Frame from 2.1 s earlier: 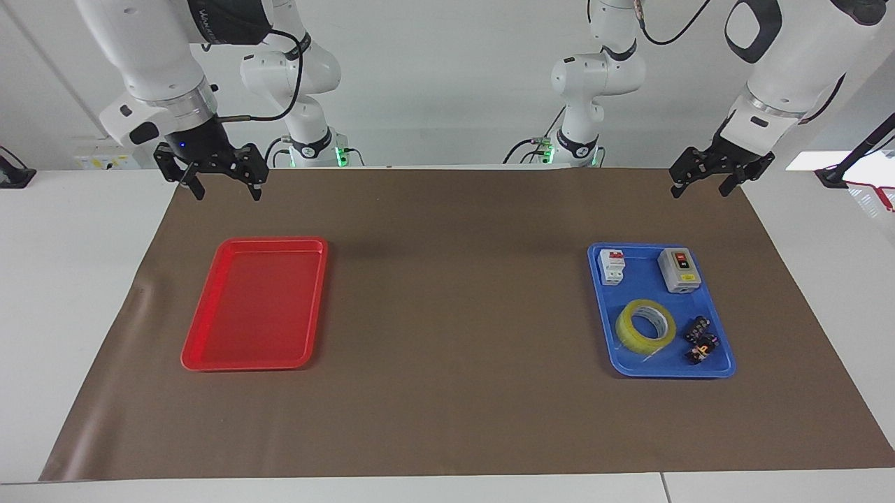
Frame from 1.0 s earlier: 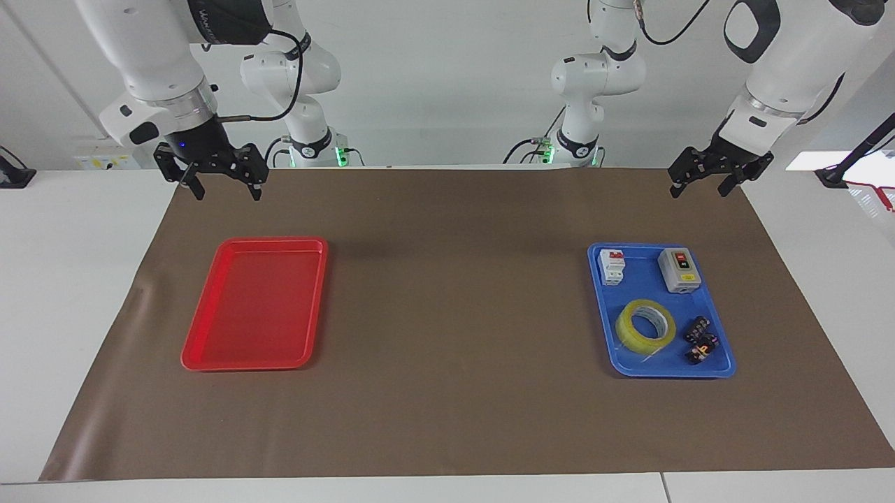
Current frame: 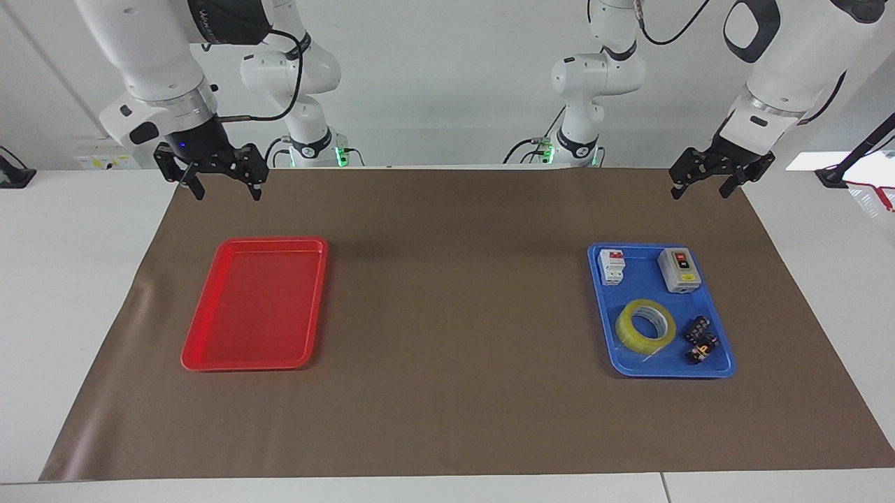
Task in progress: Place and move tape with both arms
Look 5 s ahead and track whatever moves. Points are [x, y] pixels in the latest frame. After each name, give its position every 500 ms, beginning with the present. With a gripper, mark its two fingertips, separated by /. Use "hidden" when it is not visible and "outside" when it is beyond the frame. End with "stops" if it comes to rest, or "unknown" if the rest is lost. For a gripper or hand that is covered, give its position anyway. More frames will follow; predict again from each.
yellow tape roll: [646, 327] [646, 327] [646, 327] [646, 327] [646, 327] [645, 324] [648, 304] [618, 287] [521, 285] [492, 298] [480, 296]
robot's left gripper: [679, 195]/[724, 193] [674, 235]/[718, 233] [653, 289]/[694, 288] [650, 310]/[689, 308] [649, 322]/[686, 319] [655, 324]/[676, 322] [663, 306]/[672, 305] [634, 287]/[643, 286] [534, 284]/[543, 283] [508, 297]/[517, 296] [495, 296]/[503, 295]

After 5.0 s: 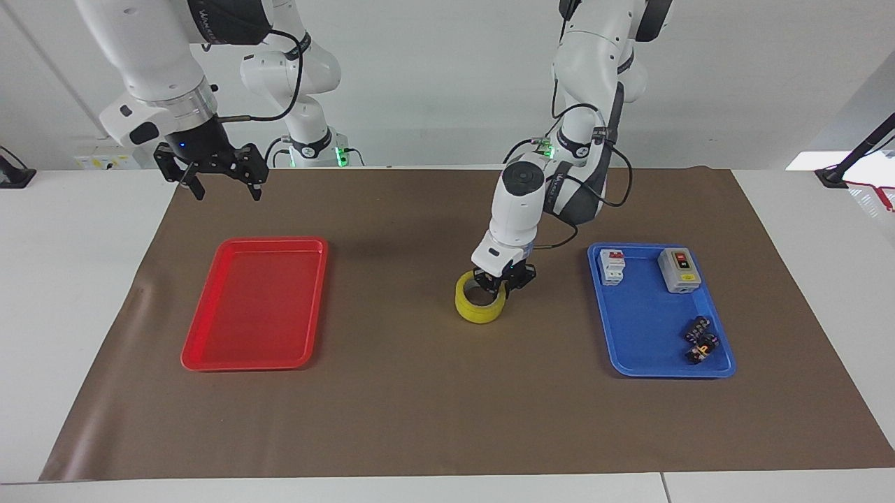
robot's left gripper: [496, 296]/[504, 295] [484, 294]/[505, 291] [481, 293]/[519, 289] [550, 284]/[590, 277] [637, 248]/[679, 246] [674, 224]/[717, 220] [695, 212]/[737, 208] [689, 212]/[733, 208] [678, 211]/[722, 209] stops
robot's right gripper: [203, 196]/[255, 197] [202, 196]/[255, 197] [204, 198]/[257, 199] [238, 208]/[290, 207] [369, 255]/[416, 248] [445, 287]/[486, 279] [440, 307]/[478, 299] [439, 306]/[476, 297] [441, 305]/[475, 296] [452, 305]/[465, 302] [447, 304]/[455, 302]

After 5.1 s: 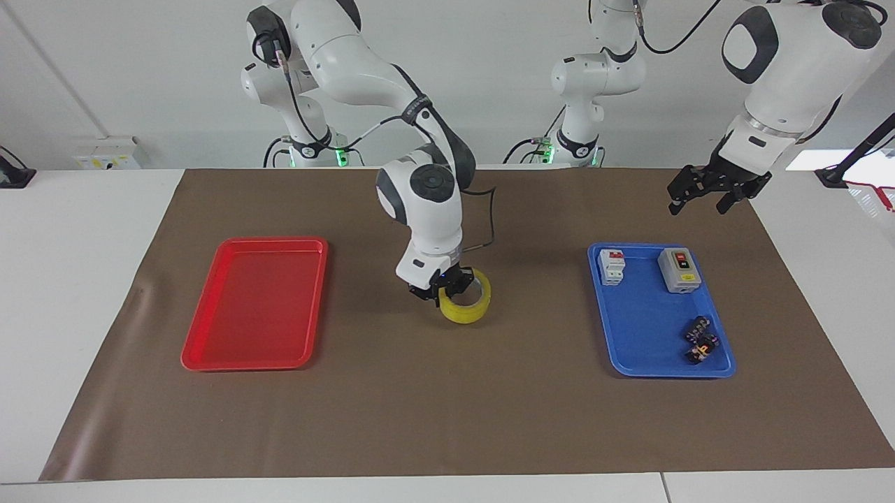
yellow tape roll: [464, 295] [358, 297] [286, 294] [257, 291] [263, 288] stops
robot's right gripper: [438, 305]/[447, 303] [339, 303]/[350, 303] [246, 298]/[257, 297] [232, 297]/[242, 295] [241, 298]/[250, 296] [244, 301]/[253, 299] [224, 304]/[259, 297] [210, 283]/[256, 285] [184, 216]/[236, 220] [189, 187]/[240, 190] [203, 178]/[253, 182]

